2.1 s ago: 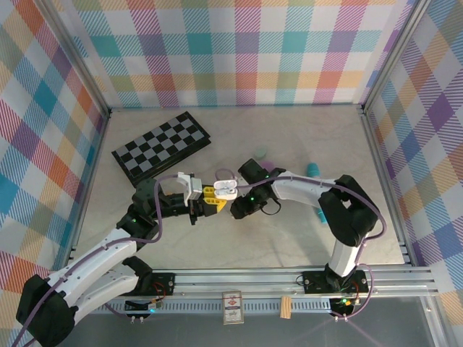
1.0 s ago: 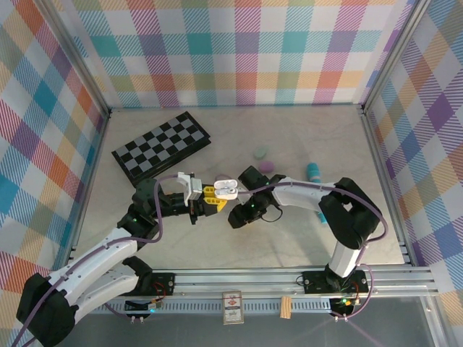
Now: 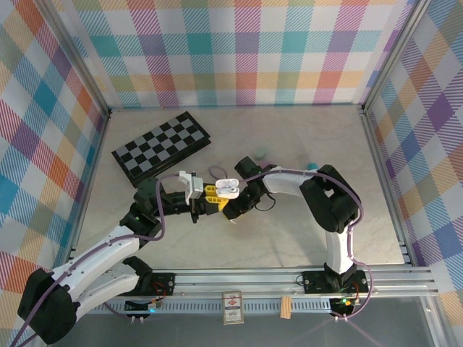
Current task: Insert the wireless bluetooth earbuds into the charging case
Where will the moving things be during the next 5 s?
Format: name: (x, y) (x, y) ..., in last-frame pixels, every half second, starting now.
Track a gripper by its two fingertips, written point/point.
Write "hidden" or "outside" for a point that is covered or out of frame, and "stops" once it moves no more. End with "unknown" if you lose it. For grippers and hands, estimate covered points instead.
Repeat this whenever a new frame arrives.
white charging case: (227, 189) (227, 189) (227, 189) (227, 188) (227, 185) (229, 181) (230, 179) (231, 179) (230, 177) stops
white earbud: (232, 220) (231, 221) (231, 222) hidden hidden (261, 168) (251, 167) (235, 167) (227, 170) stops
robot's left gripper: (226, 194)/(227, 198) (227, 193)/(228, 198) (226, 193)/(227, 198) (226, 193)/(227, 198) (226, 190)/(227, 194) (226, 186)/(227, 190) (229, 184)/(231, 188) (230, 184)/(231, 187) (230, 182)/(231, 185) stops
robot's right gripper: (225, 218)/(231, 215) (228, 221)/(232, 219) (230, 220)/(232, 219) (241, 203)/(244, 201) (255, 180)/(259, 177) (264, 170)/(268, 166) (252, 163)/(255, 158) (233, 167)/(236, 162) (227, 171)/(230, 166) (226, 172)/(229, 167) (226, 176)/(229, 170)

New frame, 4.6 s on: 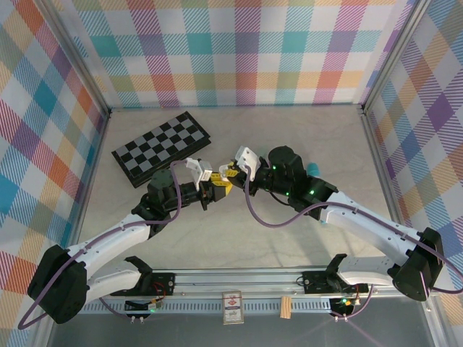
white earbud: (224, 173) (225, 172) (225, 171) (225, 172) (225, 172) (225, 174) (225, 176) (226, 178) (225, 180) (224, 181) (223, 183)
robot's right gripper: (226, 172)/(228, 167) (226, 177)/(229, 171) (229, 177)/(235, 164) (225, 173)/(234, 159) (224, 175)/(233, 160) (232, 170)/(242, 154) (229, 179)/(239, 163) (229, 176)/(240, 160) (233, 172)/(246, 157) (231, 173)/(243, 157) (222, 164)/(230, 156)

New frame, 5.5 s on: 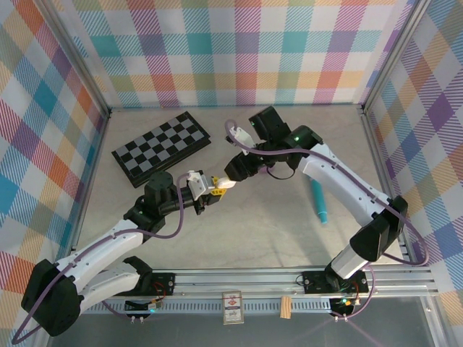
white charging case: (226, 183) (229, 182) (229, 185) (229, 185) (242, 175) (248, 176) (249, 180) stops
robot's left gripper: (223, 184)/(225, 188) (226, 183)/(228, 187) (227, 186)/(228, 190) (225, 179)/(229, 192) (213, 177)/(227, 201) (210, 184)/(226, 207) (210, 187)/(225, 209) (187, 173)/(209, 189) (160, 175)/(184, 180) (155, 172)/(179, 174) (152, 172)/(175, 171)
robot's right gripper: (226, 174)/(234, 167) (239, 189)/(244, 171) (234, 192)/(233, 176) (234, 189)/(234, 183) (247, 173)/(250, 171) (245, 180)/(249, 180) (243, 178)/(252, 178) (271, 161)/(295, 157) (306, 171)/(332, 172) (305, 171)/(329, 171) (306, 168)/(330, 168)

